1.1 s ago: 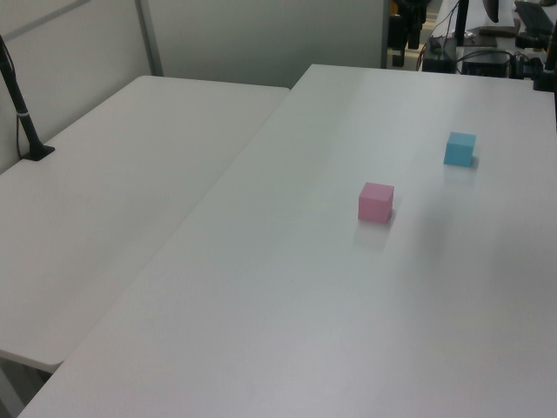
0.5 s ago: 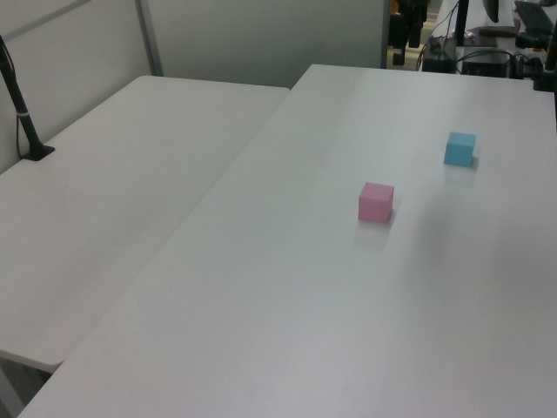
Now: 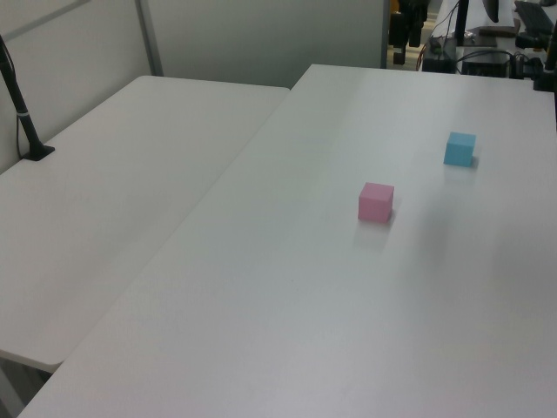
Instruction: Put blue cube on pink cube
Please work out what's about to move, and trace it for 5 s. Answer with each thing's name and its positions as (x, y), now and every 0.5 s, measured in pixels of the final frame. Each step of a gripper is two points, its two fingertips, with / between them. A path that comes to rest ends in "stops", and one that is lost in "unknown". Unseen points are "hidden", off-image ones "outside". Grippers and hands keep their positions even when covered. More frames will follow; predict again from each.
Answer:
blue cube: (460, 149) (460, 149) (460, 149) (460, 149) (460, 149) (460, 149) (460, 149) (460, 148) (463, 133) (476, 84) (466, 56)
gripper: (414, 48)/(399, 65) (443, 38)/(433, 54) (485, 15)/(479, 28) (486, 49)/(480, 63) (469, 117)/(463, 134) (468, 128)/(462, 145) (468, 133)/(462, 150) (464, 144)/(460, 154) (467, 131)/(465, 141) (480, 78)/(478, 87) (475, 45)/(473, 54)

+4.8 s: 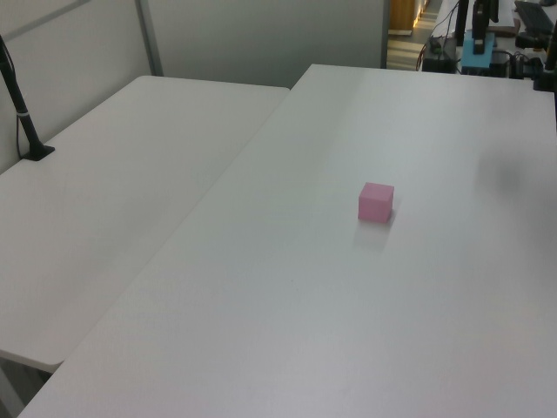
blue cube: (478, 50) (447, 64) (397, 95) (384, 114) (377, 134) (377, 170) (378, 175) stops
gripper: (481, 45)/(479, 54) (454, 58)/(452, 68) (401, 90)/(397, 102) (389, 109)/(383, 120) (385, 126)/(378, 137) (382, 165)/(375, 177) (385, 169)/(378, 182) (384, 163)/(374, 183) (385, 159)/(374, 181) (405, 81)/(392, 100) (420, 47)/(407, 64)

